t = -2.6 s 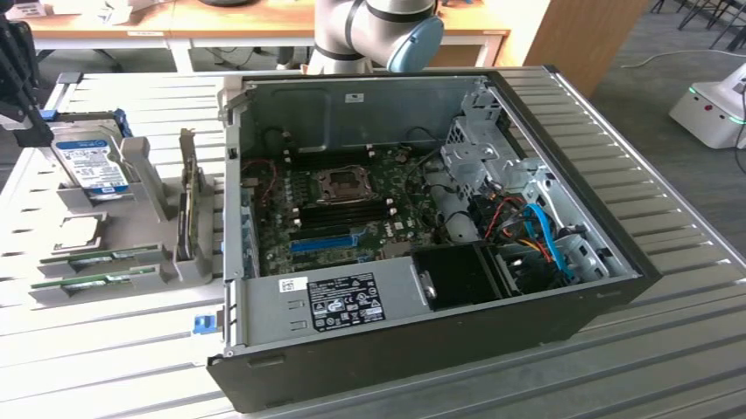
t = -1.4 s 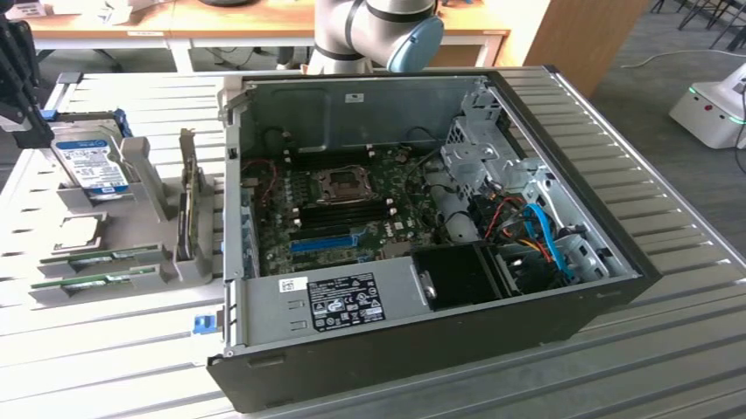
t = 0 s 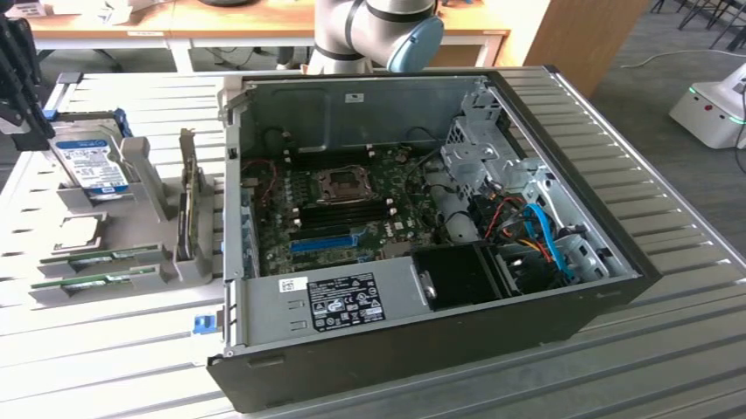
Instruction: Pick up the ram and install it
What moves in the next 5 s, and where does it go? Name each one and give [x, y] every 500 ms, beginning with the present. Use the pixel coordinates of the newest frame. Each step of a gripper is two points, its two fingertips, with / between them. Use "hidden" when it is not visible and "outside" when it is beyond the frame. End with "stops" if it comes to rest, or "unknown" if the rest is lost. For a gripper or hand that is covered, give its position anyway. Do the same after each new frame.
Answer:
black robot gripper: [30, 149]/[37, 141] [34, 154]/[41, 146] [38, 160]/[45, 151] [42, 165]/[48, 156] [46, 170]/[52, 161] [50, 176]/[56, 166] [54, 181]/[60, 172] [58, 187]/[64, 177] [63, 192]/[69, 183] stops

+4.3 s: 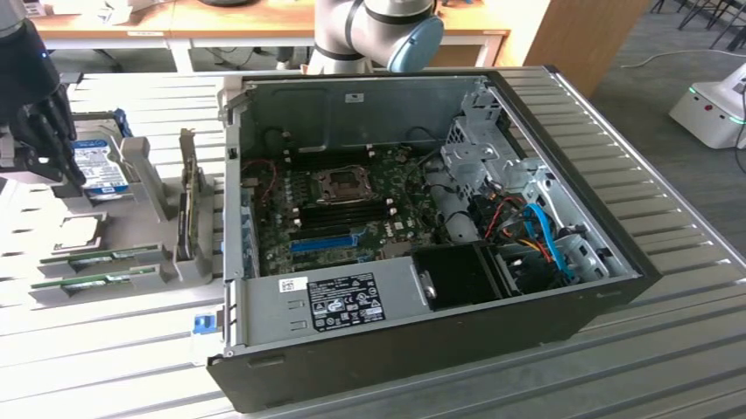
black robot gripper: [65, 196]/[71, 186] [66, 196]/[71, 187] [66, 197]/[72, 188] [66, 197]/[72, 188] [66, 199]/[72, 189] [65, 201]/[71, 192] [64, 203]/[70, 194] [66, 206]/[72, 197] [69, 209]/[75, 200] [72, 214]/[78, 205] [76, 219]/[82, 209]

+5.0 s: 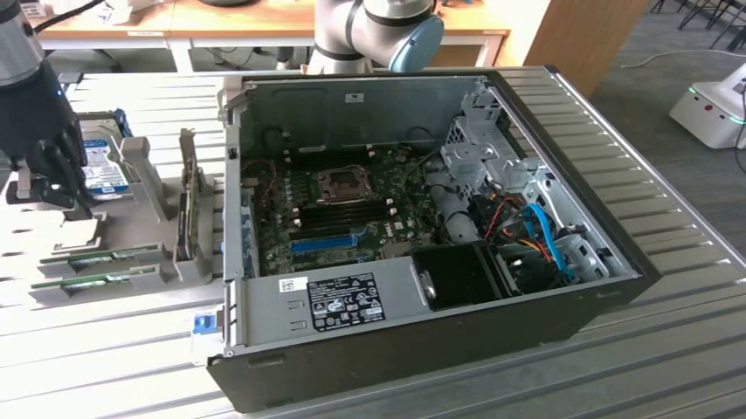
black robot gripper: [76, 219]/[82, 209] [81, 225]/[87, 215] [81, 229]/[87, 220] [79, 233]/[85, 223] [79, 237]/[85, 228] [78, 240]/[84, 231] [79, 242]/[85, 233] [80, 244]/[86, 235] stops

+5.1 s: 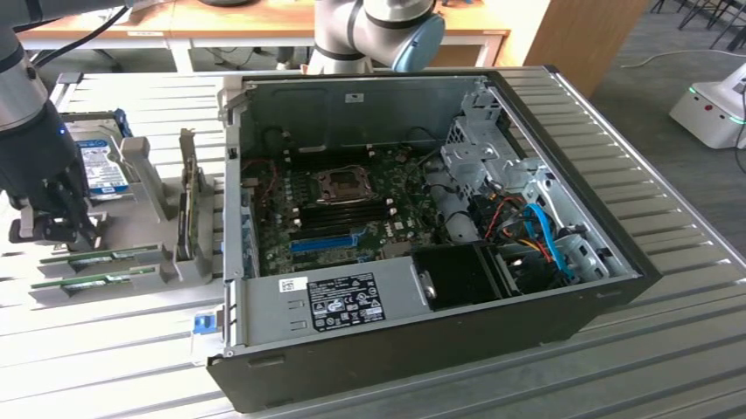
black robot gripper: [79, 250]/[85, 241] [80, 251]/[86, 242] [81, 252]/[87, 243] [81, 254]/[87, 244] [81, 254]/[87, 245] [81, 255]/[87, 245] [81, 256]/[87, 246] [84, 259]/[90, 250] [87, 262]/[93, 253] [89, 265]/[95, 256] [92, 267]/[98, 258]

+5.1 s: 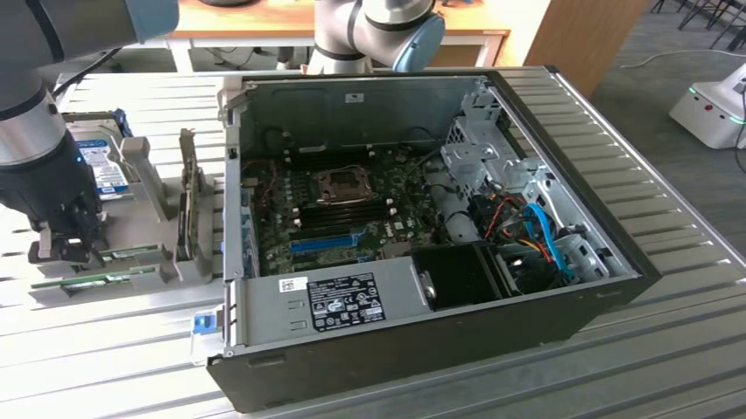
black robot gripper: [92, 268]/[98, 258] [92, 269]/[98, 260] [92, 270]/[98, 261] [93, 272]/[99, 263] [94, 274]/[100, 265] [95, 276]/[101, 267] [97, 278]/[102, 268] stops

